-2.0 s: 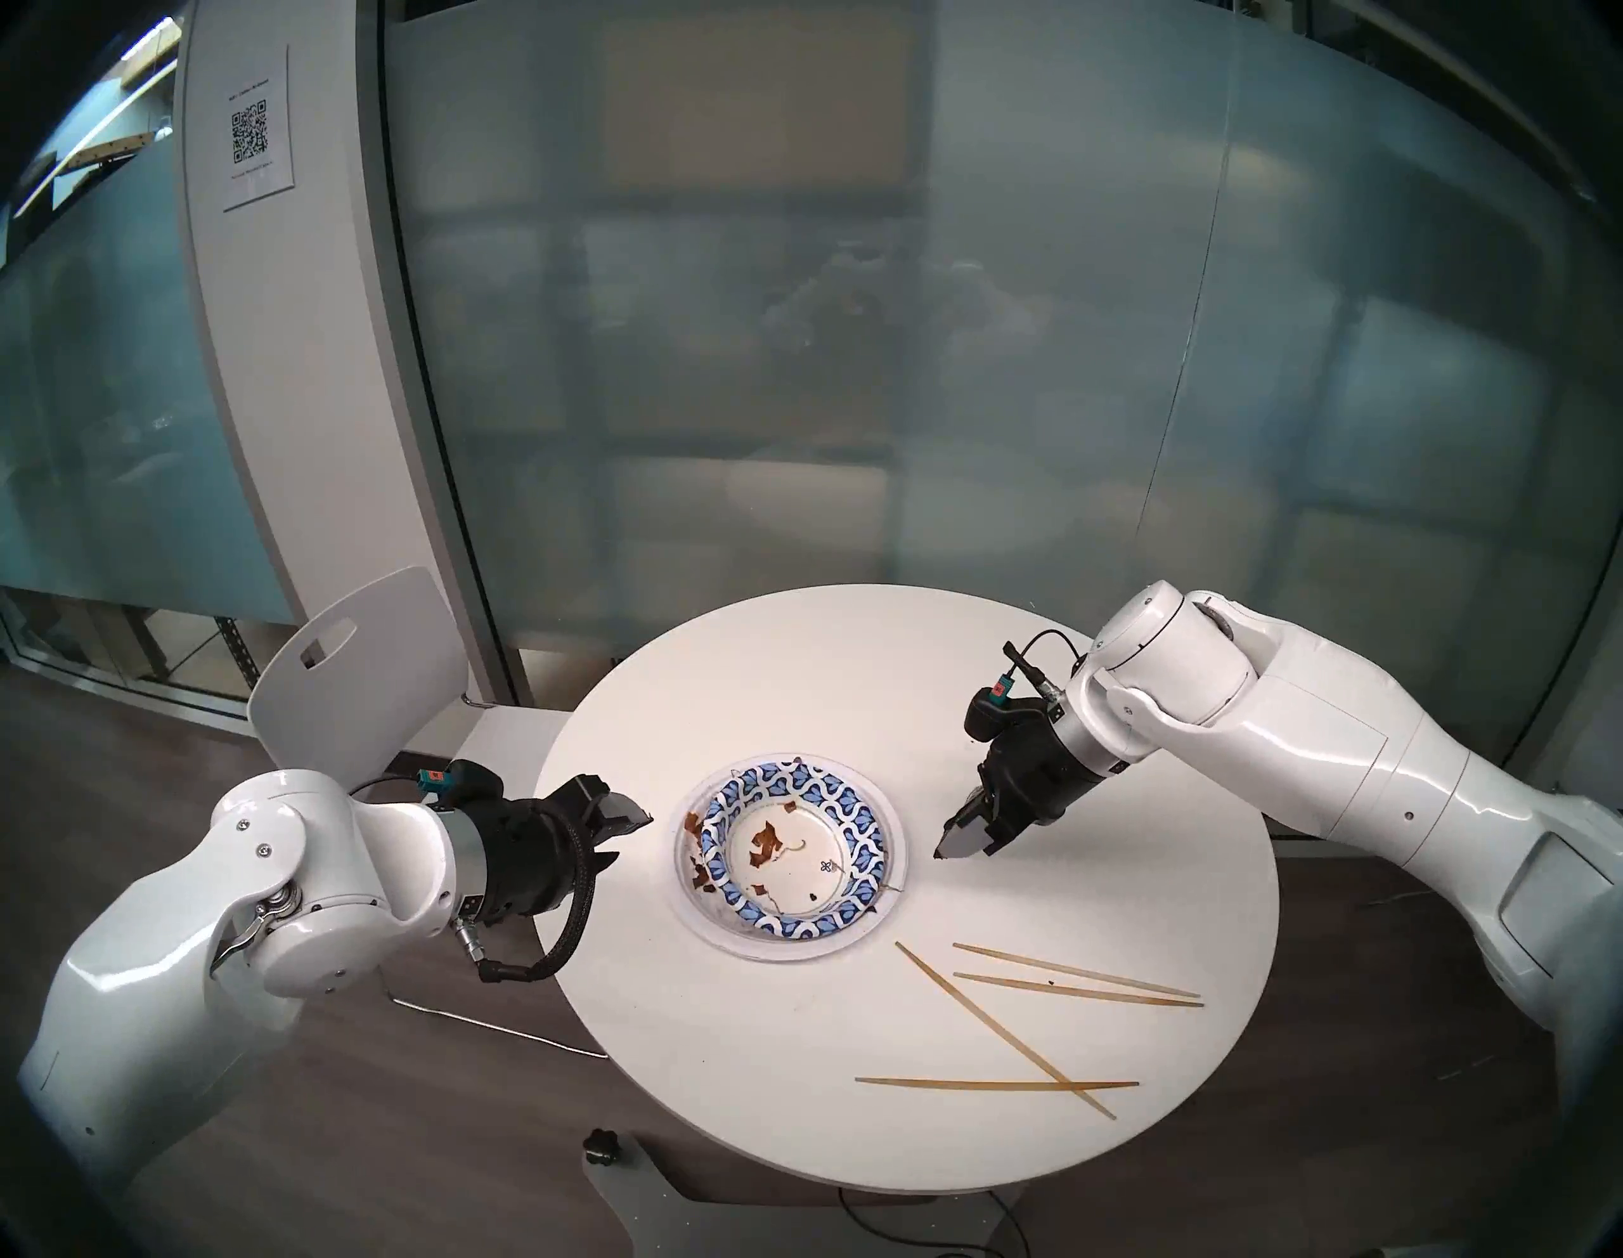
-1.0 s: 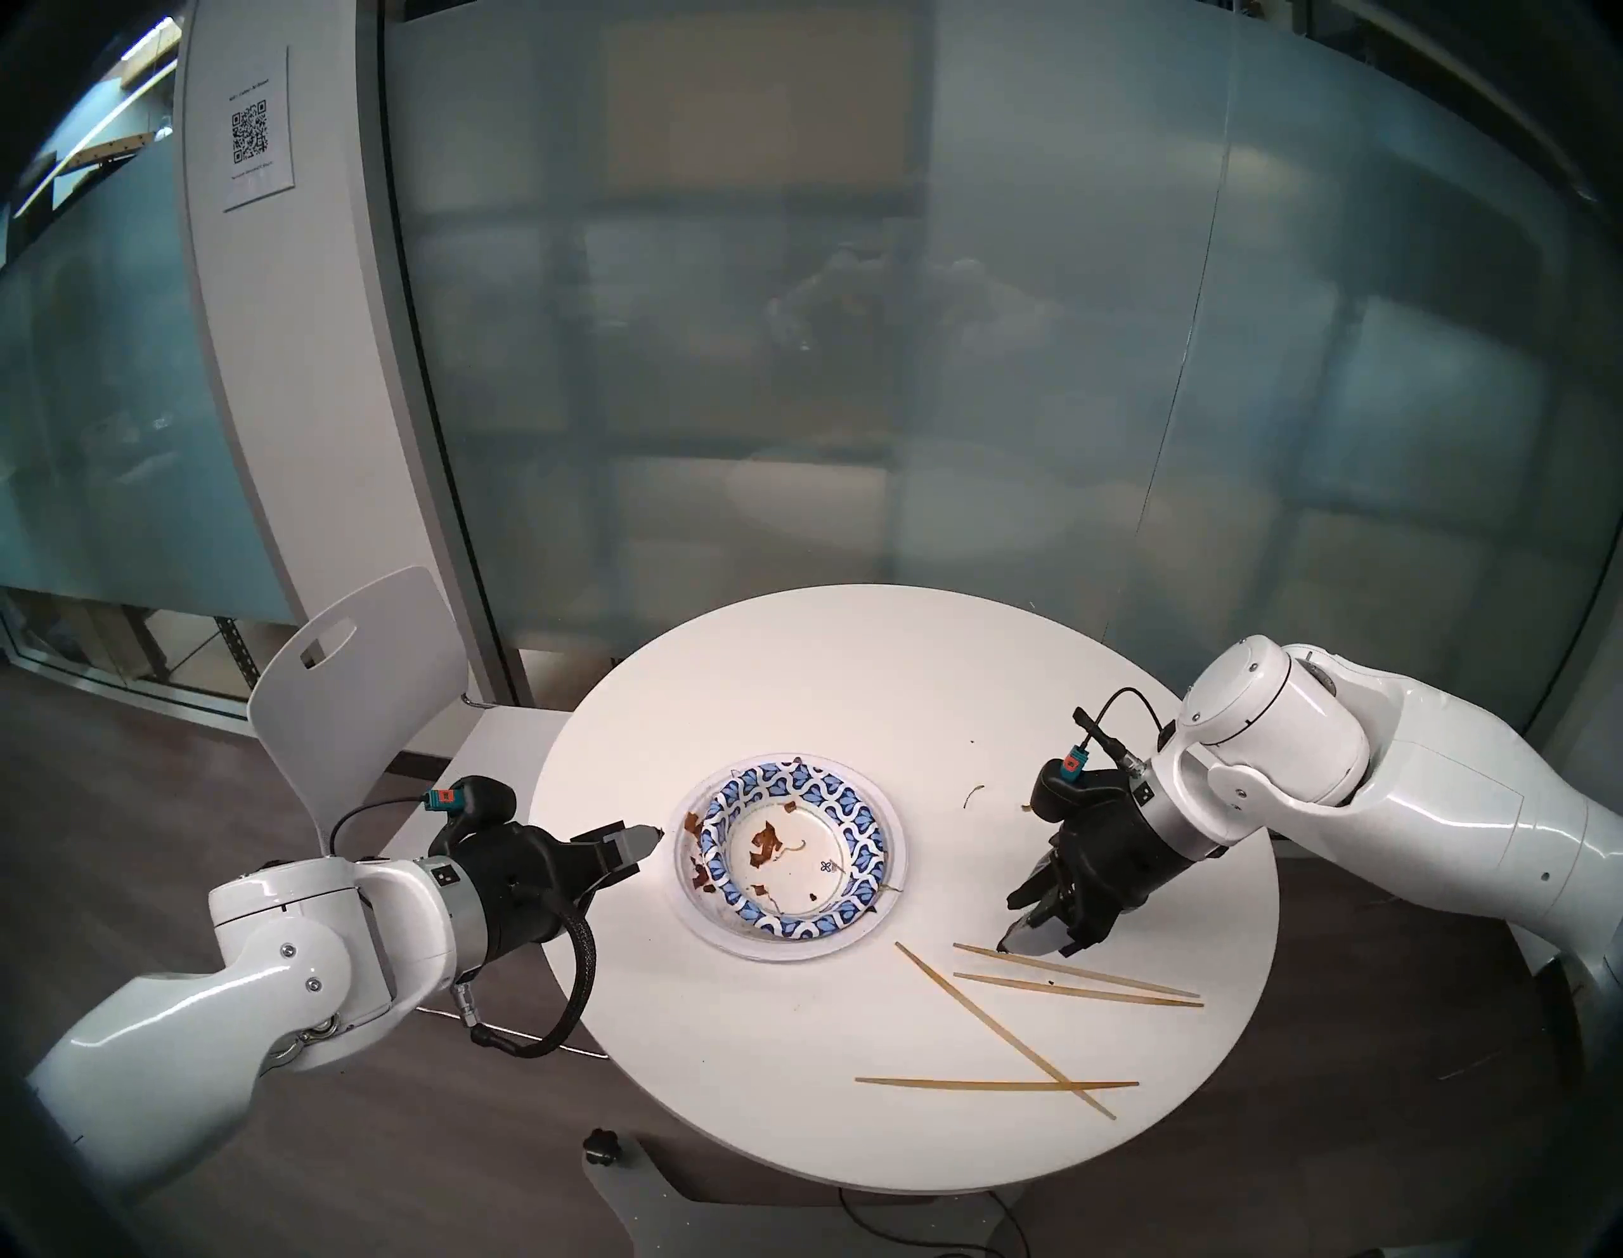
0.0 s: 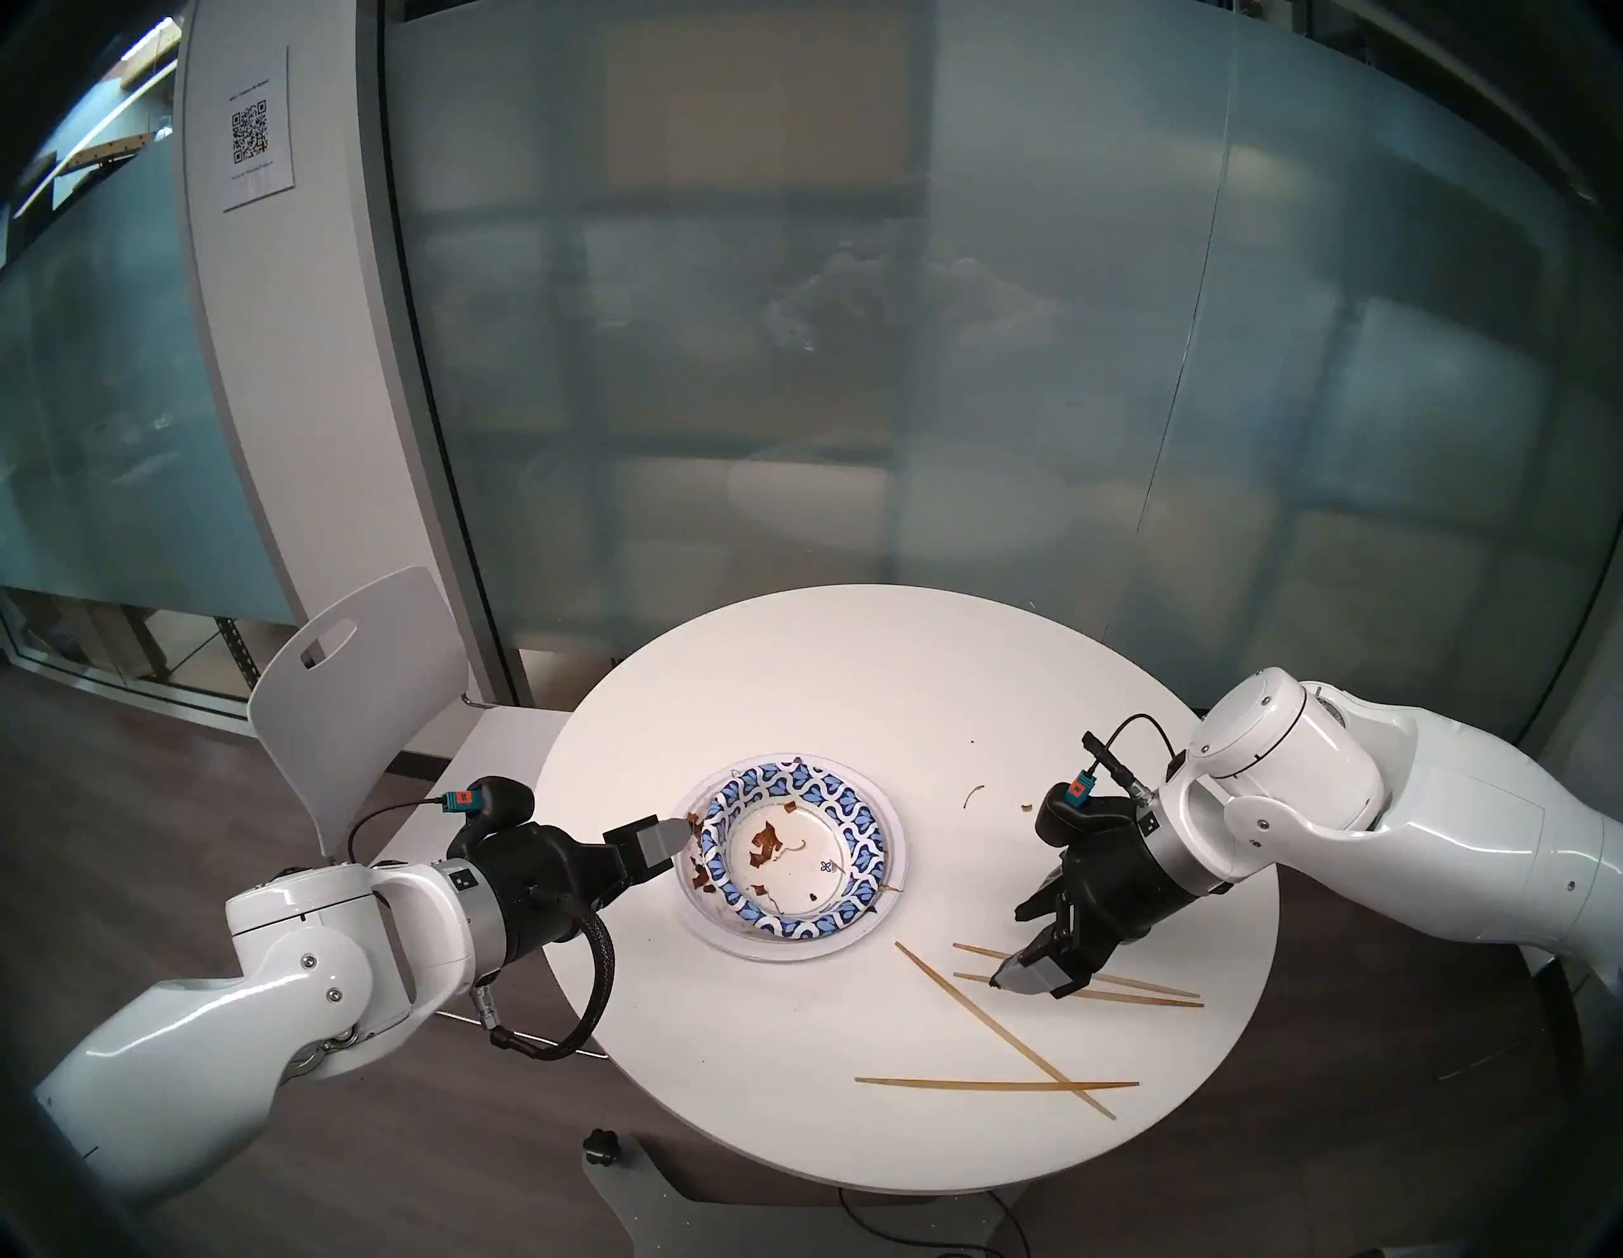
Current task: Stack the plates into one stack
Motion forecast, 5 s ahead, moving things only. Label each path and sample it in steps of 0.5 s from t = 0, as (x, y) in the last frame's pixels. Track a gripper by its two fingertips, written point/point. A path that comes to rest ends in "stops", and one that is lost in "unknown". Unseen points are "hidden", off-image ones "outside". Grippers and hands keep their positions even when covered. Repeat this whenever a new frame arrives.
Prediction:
robot's left gripper: (629, 844)/(690, 822) (629, 845)/(689, 823) (628, 845)/(689, 822) (625, 845)/(685, 822) (614, 838)/(674, 813) (616, 838)/(675, 814) (611, 843)/(670, 818) (598, 841)/(657, 815) stops
robot's right gripper: (1022, 917)/(996, 977) (1008, 970)/(978, 1039) (1016, 1018)/(986, 1095) (1030, 1023)/(998, 1097) (1030, 1018)/(1001, 1095) (1041, 1022)/(1013, 1102) (1053, 1003)/(1025, 1081) (1065, 984)/(1038, 1060) (1077, 979)/(1051, 1056) (1097, 967)/(1072, 1044) (1111, 968)/(1085, 1042)

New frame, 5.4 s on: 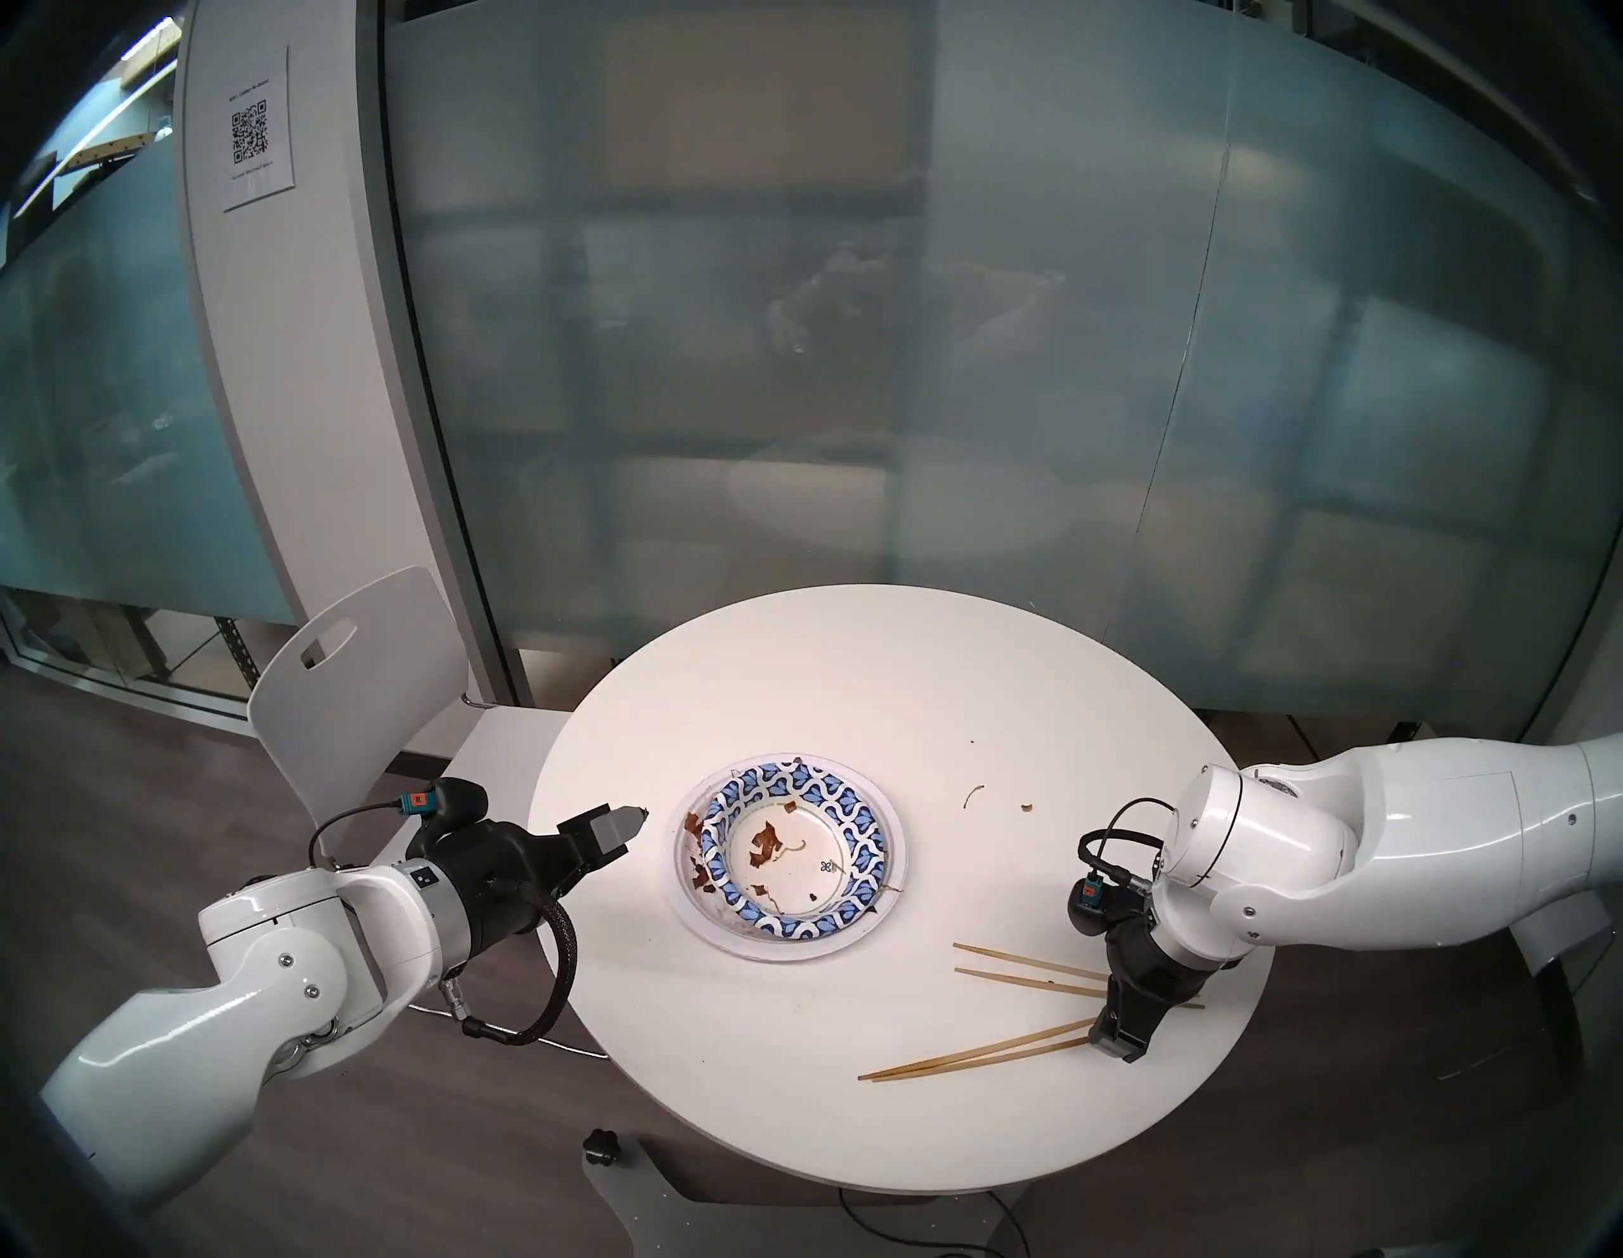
robot's right gripper: (1119, 966)/(1094, 1038) (1097, 950)/(1072, 1020) (1071, 943)/(1050, 1016) (1022, 961)/(1013, 1033) (993, 1026)/(990, 1071) (989, 1009)/(983, 1093) (1003, 1005)/(999, 1086) (1002, 995)/(998, 1074) (1004, 1000)/(999, 1071) (1006, 1016)/(1001, 1060) (1013, 1028)/(1007, 1061)

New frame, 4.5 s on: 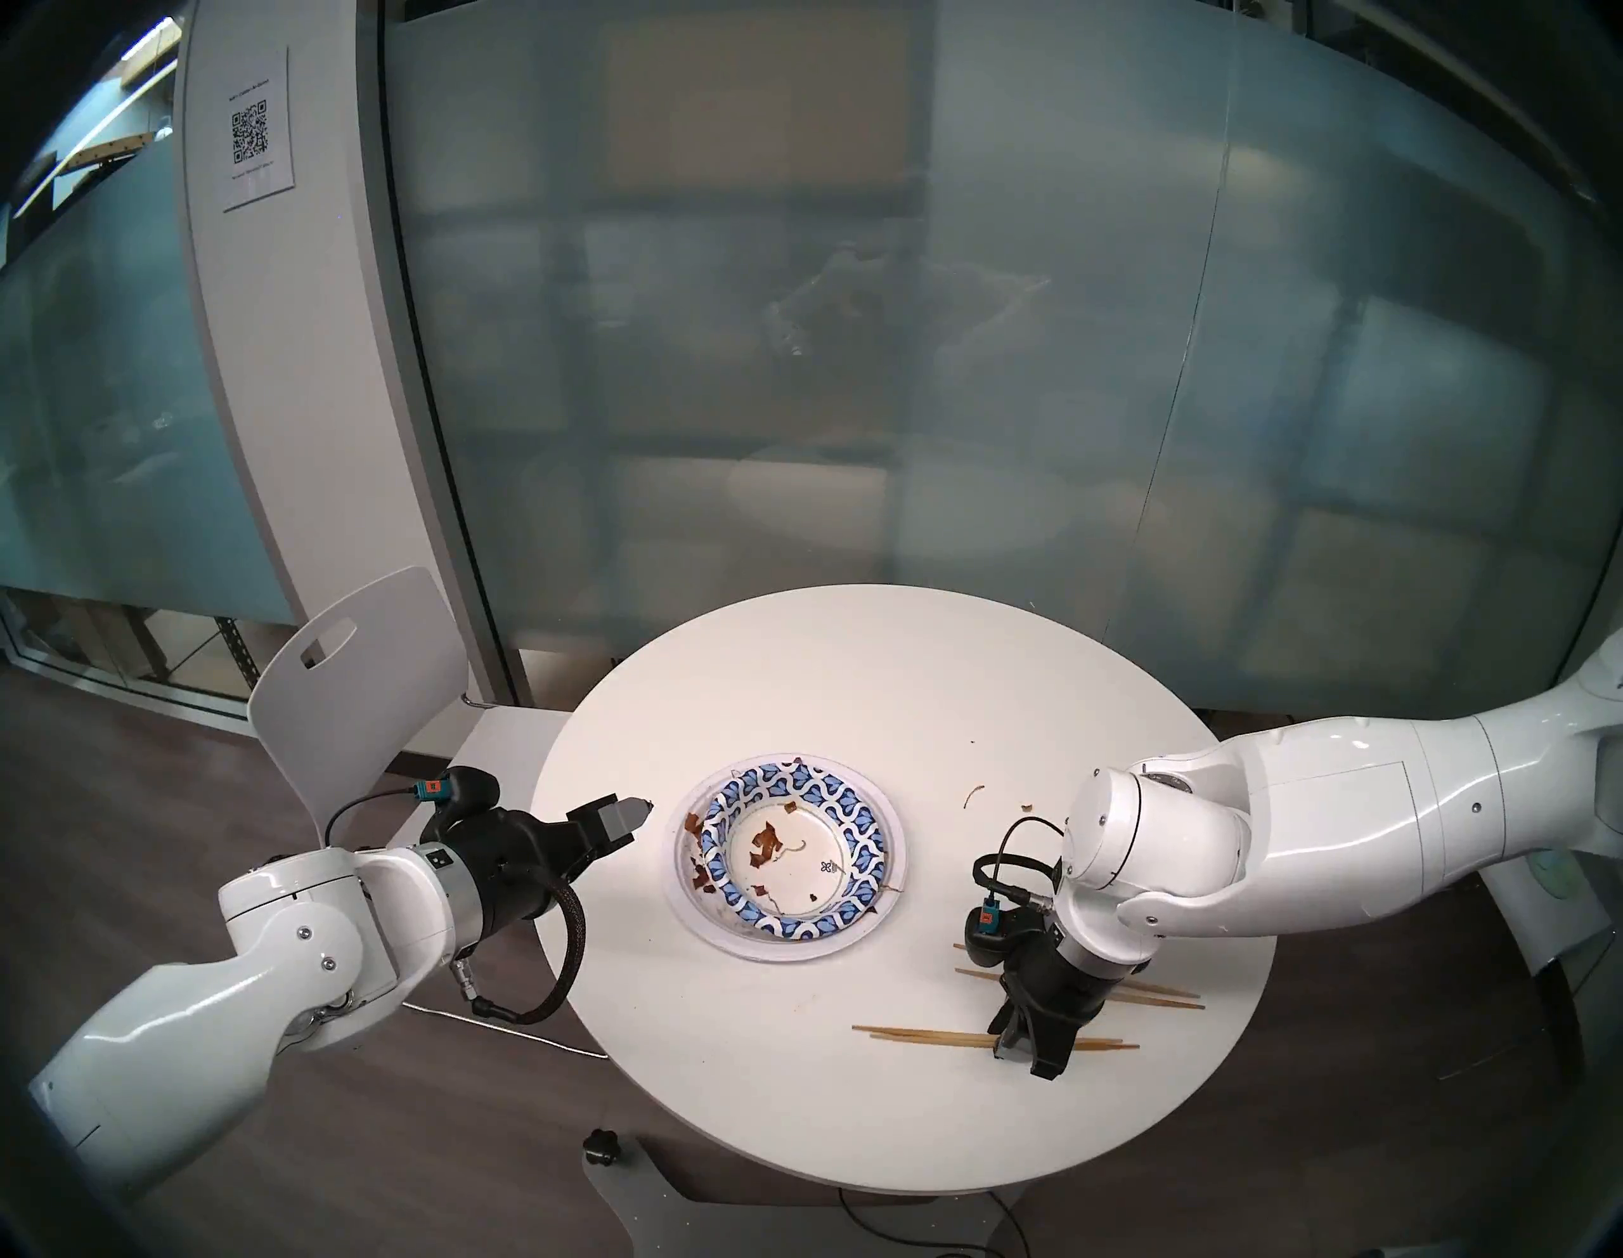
wooden chopstick: (1004, 1042) (1012, 1045) (1043, 1058) (1063, 1059) (1075, 1051) stops
wooden chopstick: (989, 1037) (994, 1037) (1030, 1048) (1056, 1041) (1074, 1021) (1090, 1009) stops
robot's right gripper: (1006, 1016)/(1001, 1060) (1013, 1028)/(1007, 1061) (1044, 1047)/(1038, 1079) (1086, 1038)/(1080, 1069) (1094, 1015)/(1087, 1059) (1106, 1007)/(1098, 1066) (1097, 996)/(1089, 1062) (1083, 982)/(1073, 1059) (1097, 981)/(1087, 1060) (1101, 960)/(1090, 1039) (1116, 935)/(1100, 1010)

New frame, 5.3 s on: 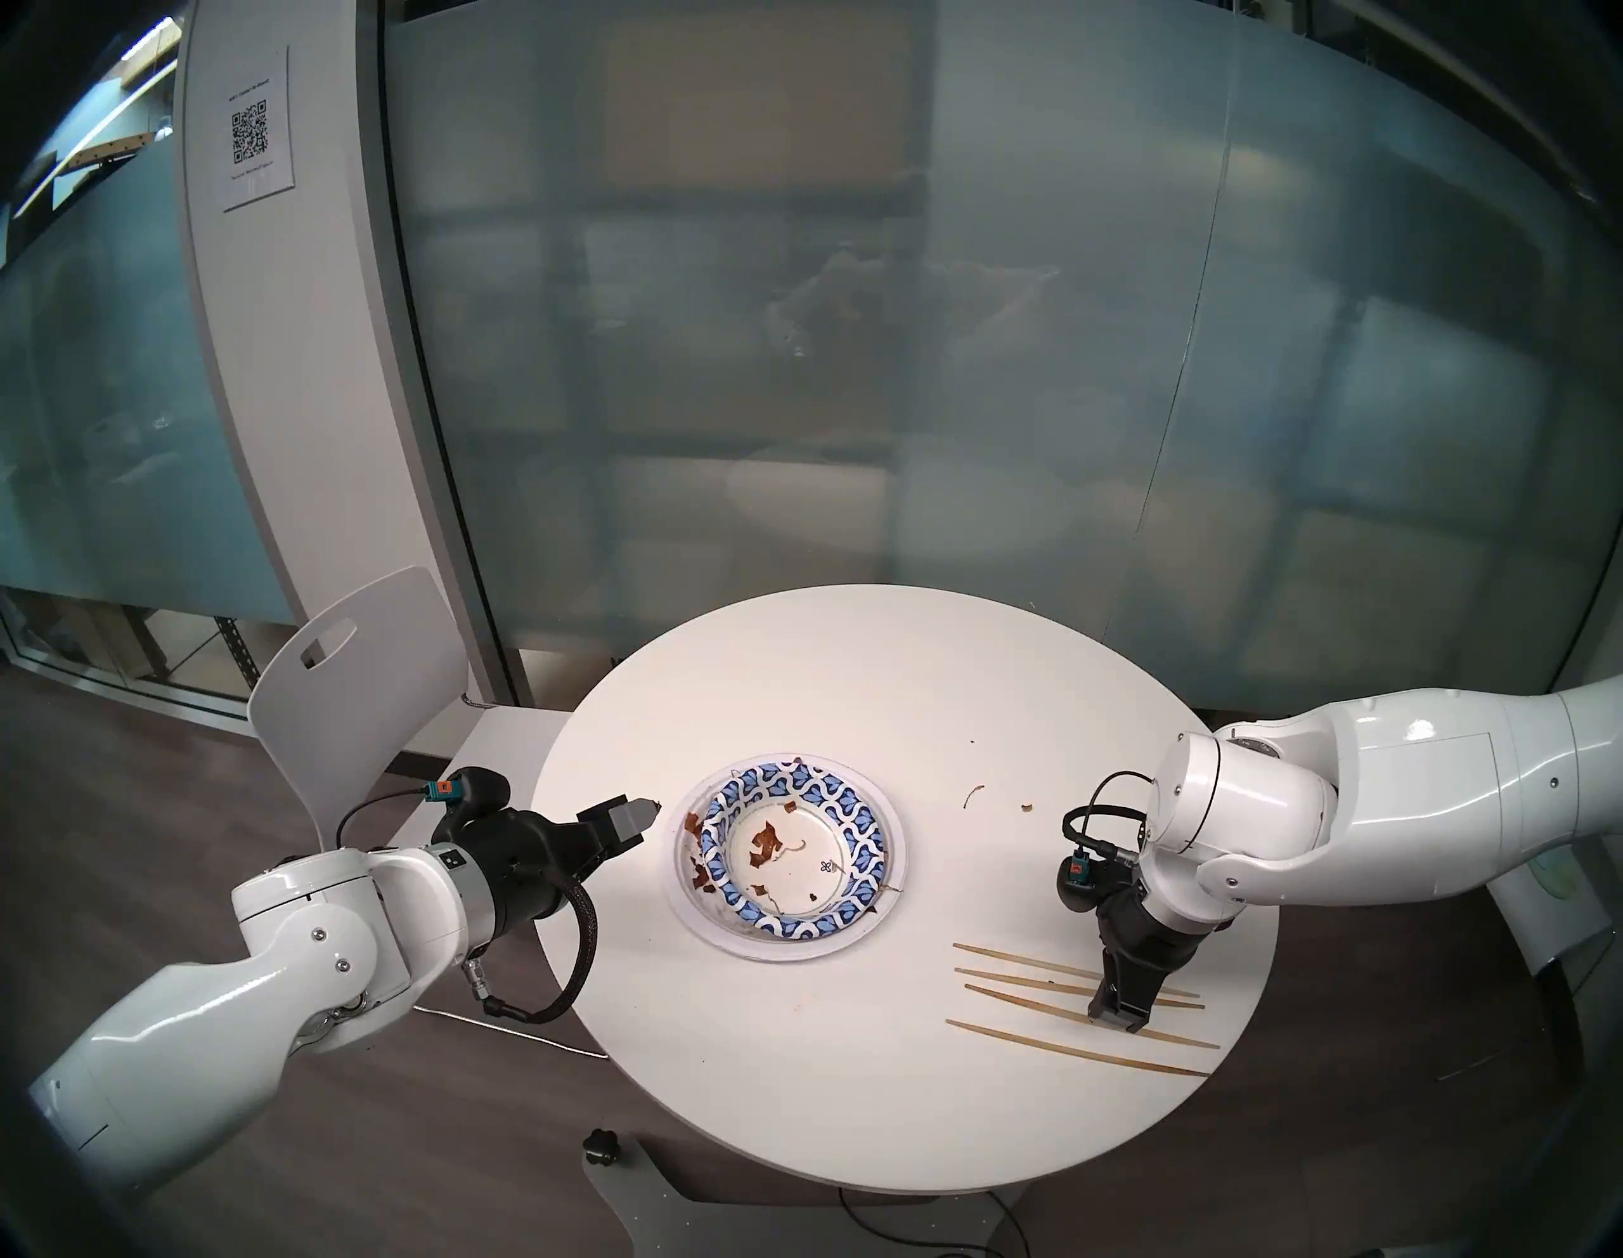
robot's right gripper: (1109, 939)/(1093, 1012) (1103, 949)/(1089, 1020) (1093, 971)/(1082, 1043) (1089, 983)/(1076, 1056) (1092, 961)/(1082, 1037) (1062, 970)/(1049, 1051) (1064, 976)/(1048, 1058) (1076, 986)/(1060, 1069) (1089, 964)/(1074, 1045) stops

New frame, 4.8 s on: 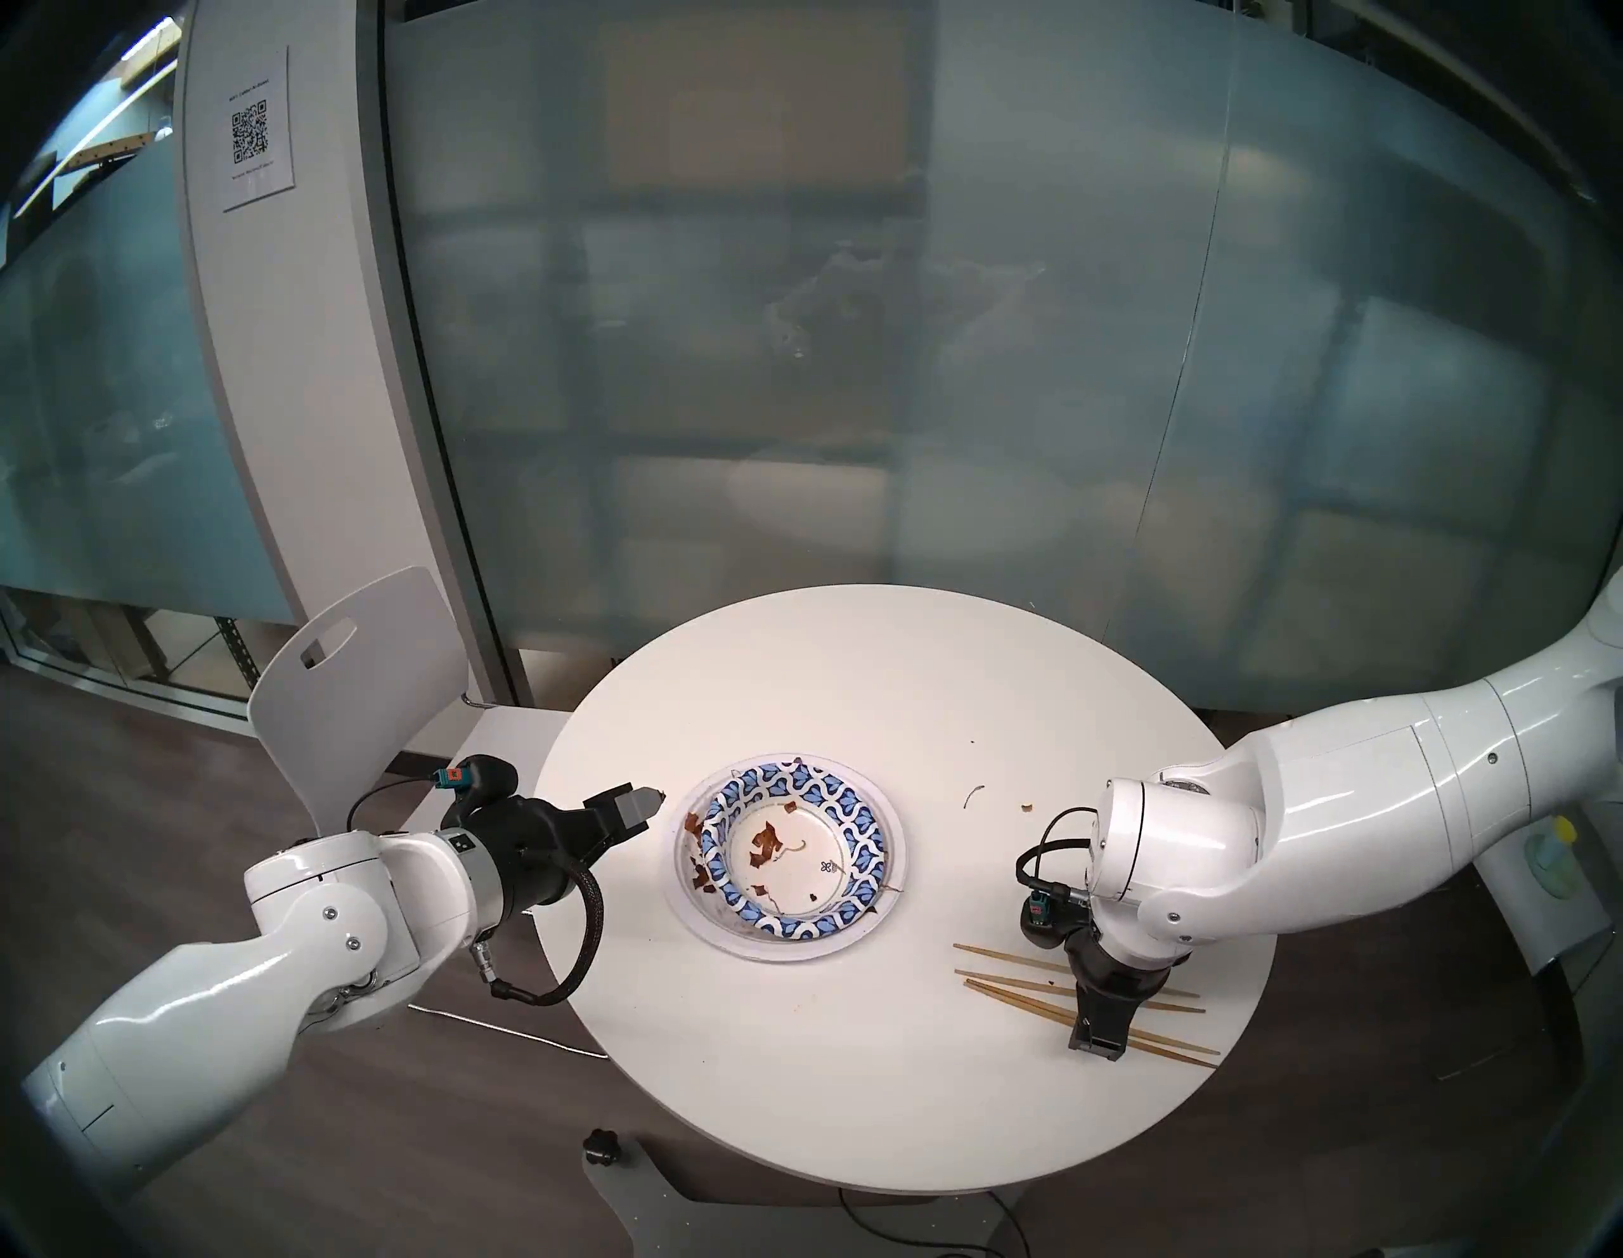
wooden chopstick: (1088, 1027) (1088, 1022) (1087, 1000) (1085, 990) (1082, 986) (1068, 993) (1069, 982) (1052, 932) (1017, 886) (970, 829) (900, 788)
wooden chopstick: (1093, 1022) (1093, 1017) (1092, 995) (1090, 985) (1085, 980) (1071, 988) (1072, 979) (1054, 928) (1019, 881) (973, 824) (904, 785)
wooden chopstick: (1080, 992) (1080, 991) (1080, 988) (1078, 983) (1075, 979) (1060, 990) (1062, 980) (1046, 930) (1012, 884) (965, 827) (896, 786)
wooden chopstick: (1078, 971) (1078, 974) (1079, 983) (1083, 977) (1080, 973) (1068, 982) (1069, 974) (1052, 925) (1017, 879) (972, 822) (902, 782)
robot's left gripper: (602, 820)/(659, 793) (598, 819)/(655, 792) (595, 821)/(652, 793) (594, 819)/(650, 790) (595, 816)/(651, 788) (595, 817)/(651, 788) (598, 821)/(654, 793) (600, 822)/(656, 793) (604, 822)/(659, 792) (597, 822)/(650, 790) (566, 811)/(615, 776)
robot's right gripper: (1095, 960)/(1082, 1037) (1088, 976)/(1079, 1035) (1086, 976)/(1081, 1009) (1080, 972)/(1076, 997) (1074, 974)/(1072, 983) (1063, 986)/(1063, 989) (1062, 985)/(1061, 988) (1048, 934)/(1047, 936) (1007, 879)/(1006, 882) (966, 829)/(965, 831) (899, 779)/(898, 781)

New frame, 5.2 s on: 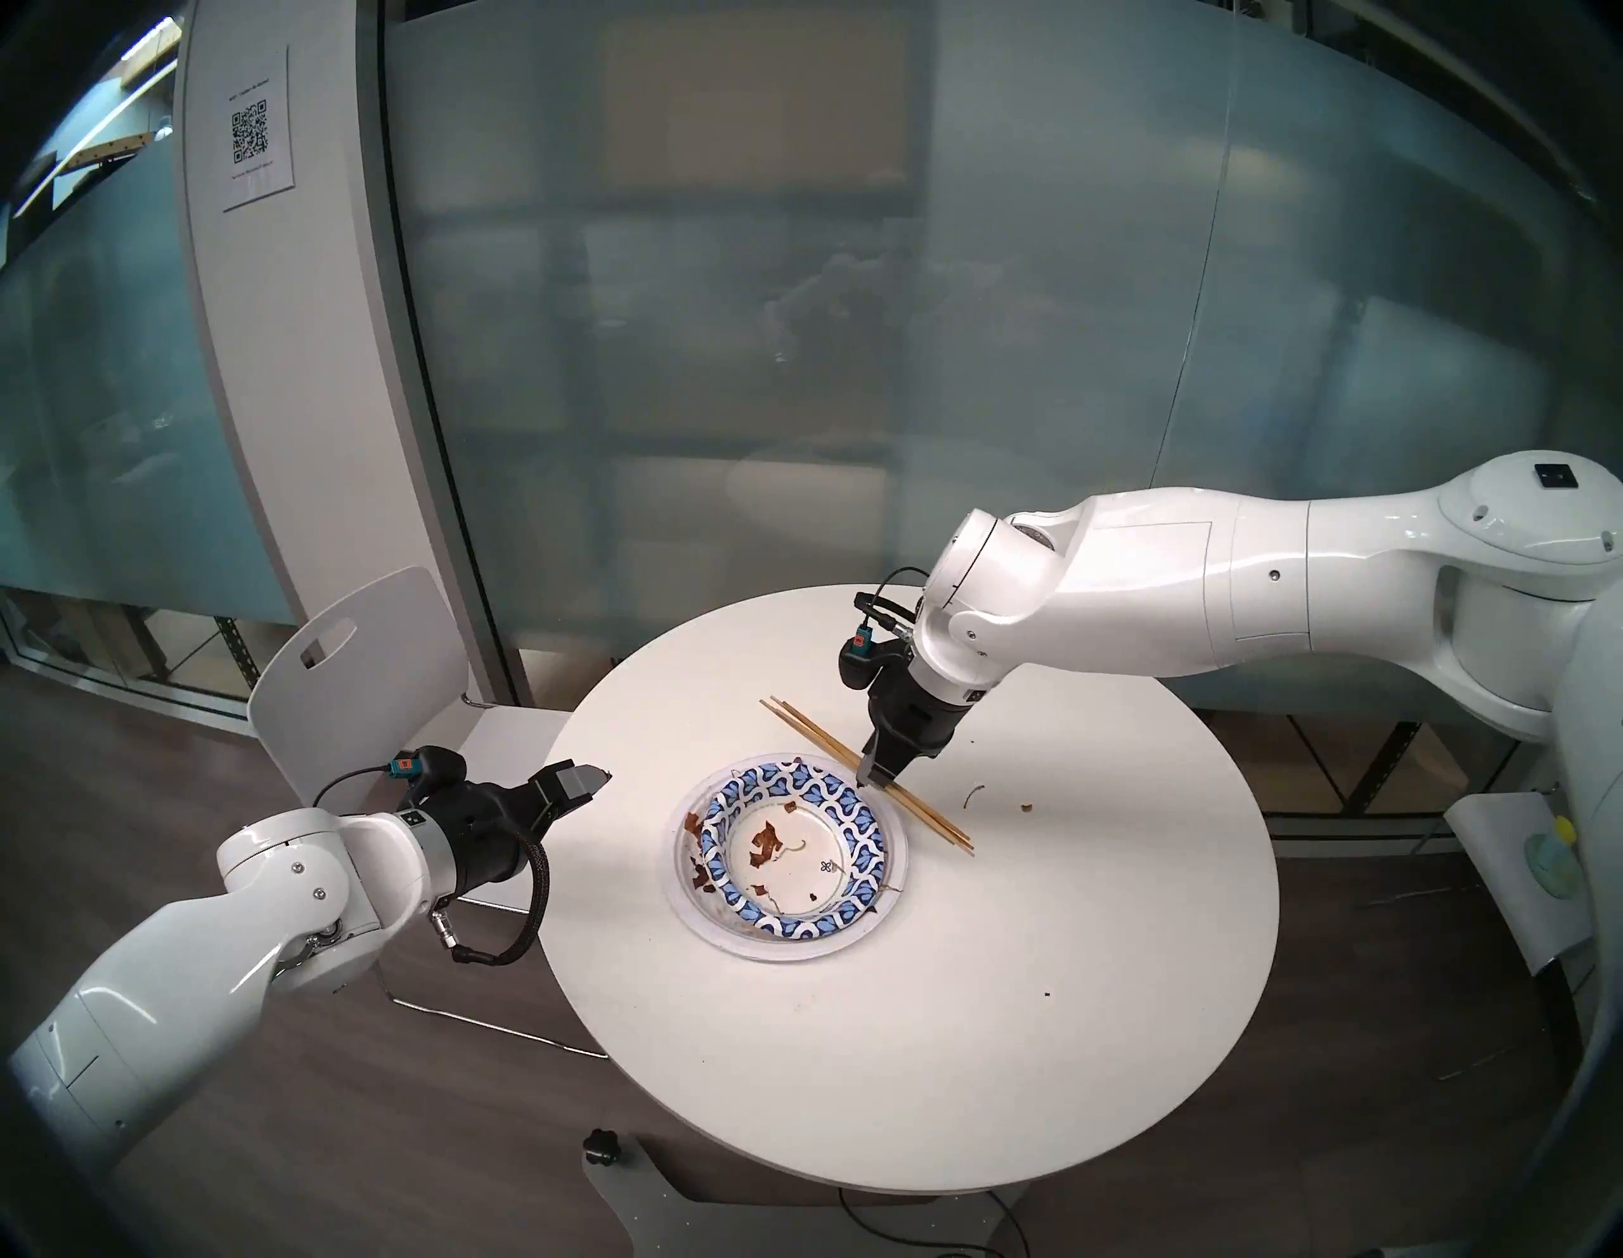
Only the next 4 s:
wooden chopstick: (867, 776) (801, 770) (754, 763) (734, 785) (735, 802) (757, 805) (760, 813) (753, 832) (753, 832)
wooden chopstick: (872, 774) (806, 768) (759, 760) (739, 783) (740, 799) (762, 802) (767, 807) (761, 822) (761, 822)
wooden chopstick: (865, 774) (798, 768) (751, 760) (732, 783) (735, 799) (757, 802) stops
wooden chopstick: (870, 771) (804, 765) (759, 758) (739, 780) (740, 797) (762, 799) stops
robot's right gripper: (866, 776)/(865, 778) (798, 774)/(797, 776) (754, 761)/(753, 763) (726, 787)/(725, 789) (735, 802)/(733, 804) (758, 805)/(756, 807) (767, 802)/(759, 812) stops

